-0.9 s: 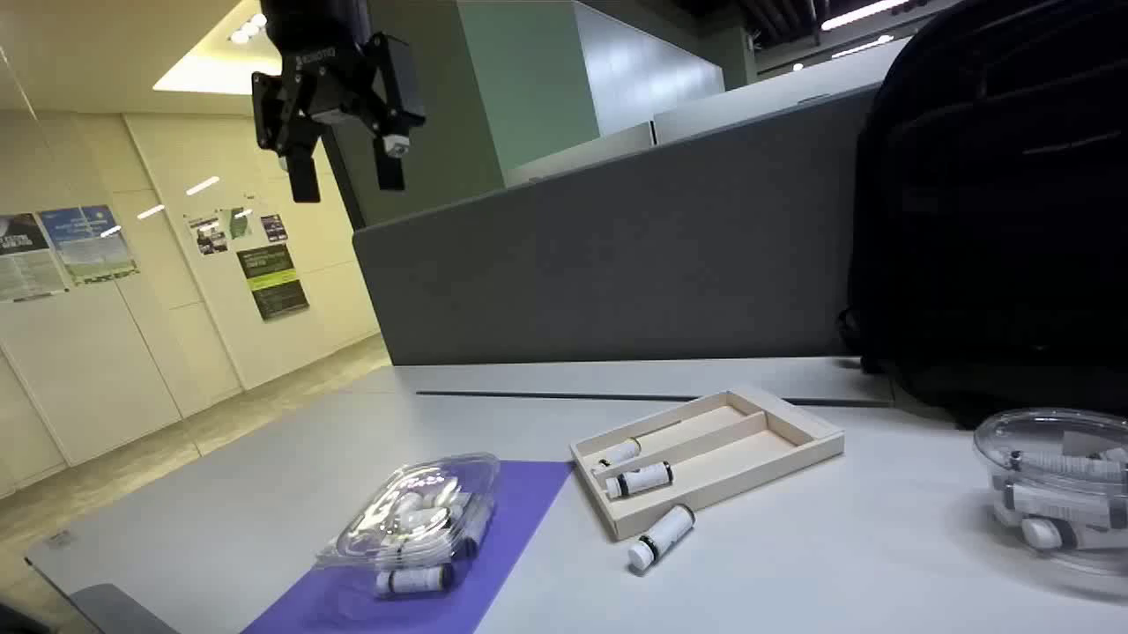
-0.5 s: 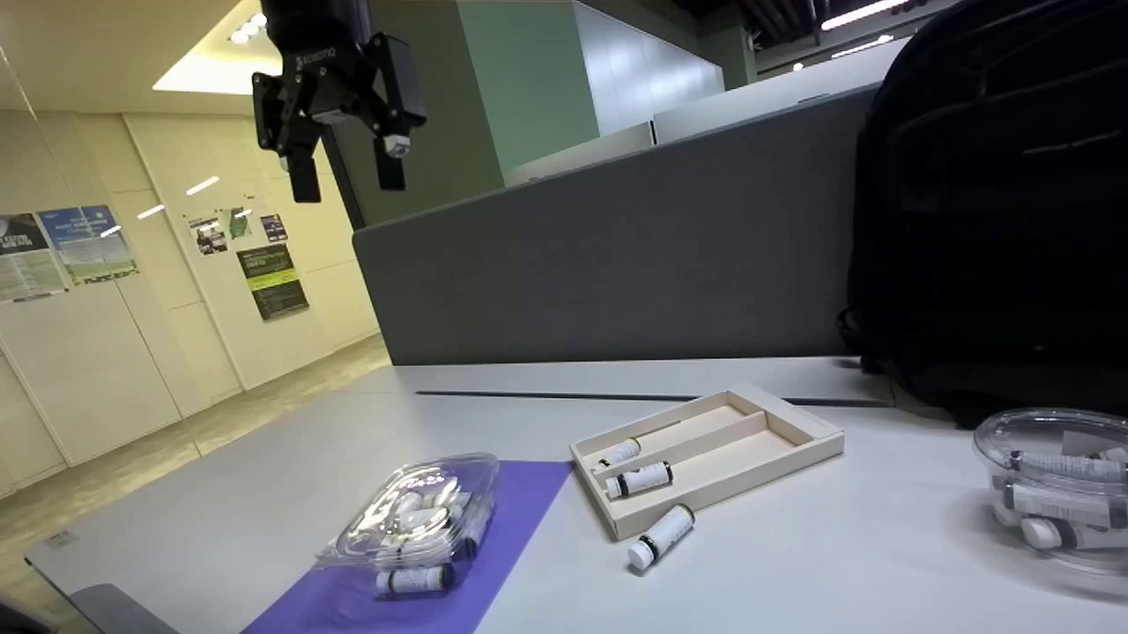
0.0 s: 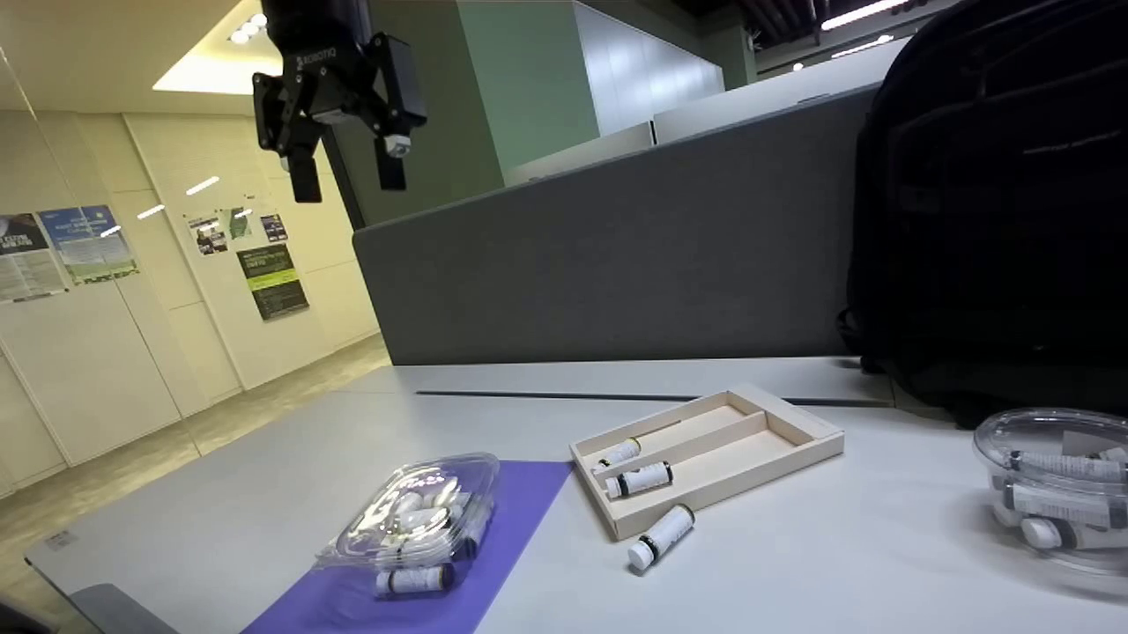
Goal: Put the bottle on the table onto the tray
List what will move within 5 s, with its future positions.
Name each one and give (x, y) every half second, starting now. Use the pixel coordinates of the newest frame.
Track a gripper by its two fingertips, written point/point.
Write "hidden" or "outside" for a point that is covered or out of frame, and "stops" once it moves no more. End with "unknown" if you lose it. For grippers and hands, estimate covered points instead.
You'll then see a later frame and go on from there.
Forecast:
small white bottle: (663, 537) (663, 537) (663, 537) (663, 537) (663, 537) (663, 537) (665, 541) (677, 550) (679, 553) (671, 510) (663, 475)
gripper: (395, 190)/(315, 201) (486, 238)/(414, 254) (566, 387)/(496, 377) (610, 503)/(544, 466) (622, 515)/(555, 477) (676, 566)/(601, 524) (713, 590)/(635, 548) (693, 580)/(621, 542) (696, 574)/(659, 553) (700, 562)/(677, 548) (665, 462)/(646, 451)

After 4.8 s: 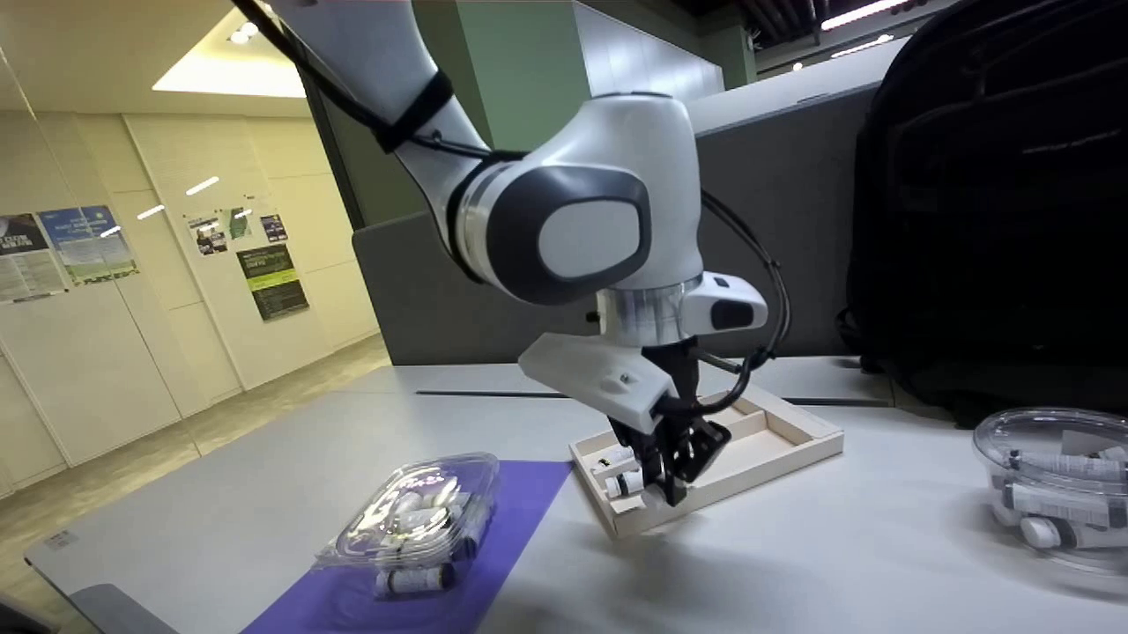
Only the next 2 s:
small white bottle: (666, 484) (659, 461) (661, 462) (670, 483) (670, 483)
gripper: (678, 501)/(658, 489) (654, 444)/(636, 435) (669, 476)/(652, 465) (685, 480)/(643, 452) (672, 440)/(618, 404)

